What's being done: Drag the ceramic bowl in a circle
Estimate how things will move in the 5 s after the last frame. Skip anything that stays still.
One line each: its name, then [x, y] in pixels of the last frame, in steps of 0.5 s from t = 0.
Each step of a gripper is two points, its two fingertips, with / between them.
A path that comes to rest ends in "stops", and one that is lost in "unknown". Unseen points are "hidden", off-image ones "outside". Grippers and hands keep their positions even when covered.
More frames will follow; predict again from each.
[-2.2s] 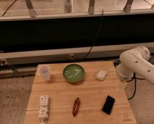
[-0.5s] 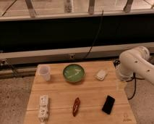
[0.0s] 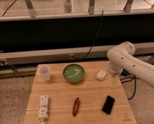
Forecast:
robot's right gripper: [112, 84]/[106, 68] [106, 82]/[99, 66] [104, 80]/[95, 66] [100, 79]/[90, 66] [97, 78]/[86, 66] [94, 79]/[83, 68] [92, 81]/[82, 70] [91, 84]/[80, 73] [90, 86]/[79, 76] [89, 86]/[78, 76] [89, 87]/[78, 77]

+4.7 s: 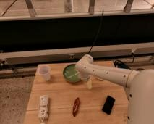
green ceramic bowl: [74, 73] [74, 73] [74, 73] [74, 73] [74, 73] [74, 73] [75, 75] [75, 77] [73, 79] [72, 80] [72, 82]
robot's right gripper: [89, 87]/[78, 77] [88, 87]/[78, 77] [88, 87]/[78, 77] [88, 87]/[77, 78] [87, 87]/[77, 78] [87, 87]/[77, 78] [85, 86]/[79, 80] [81, 84]/[80, 83] [79, 85]/[78, 84] [80, 85]/[79, 85] [80, 86]/[79, 86]

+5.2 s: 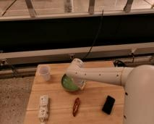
green ceramic bowl: [72, 82] [72, 83] [71, 84] [71, 84] [72, 85] [74, 85] [76, 84] [77, 84] [76, 83] [75, 83] [74, 84]
robot's right gripper: [80, 87]/[79, 86] [81, 87]/[80, 87] [81, 87]/[80, 87] [82, 87]/[81, 87] [82, 87]/[82, 87] [84, 87]/[83, 87] [87, 86]/[86, 86] [88, 85]/[87, 85] [87, 84]/[86, 84] [86, 83]/[85, 83] [85, 83]/[84, 83]

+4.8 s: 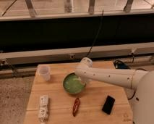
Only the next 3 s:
green ceramic bowl: [74, 83] [73, 85] [72, 86] [73, 88] [74, 89] [75, 90] [75, 90]

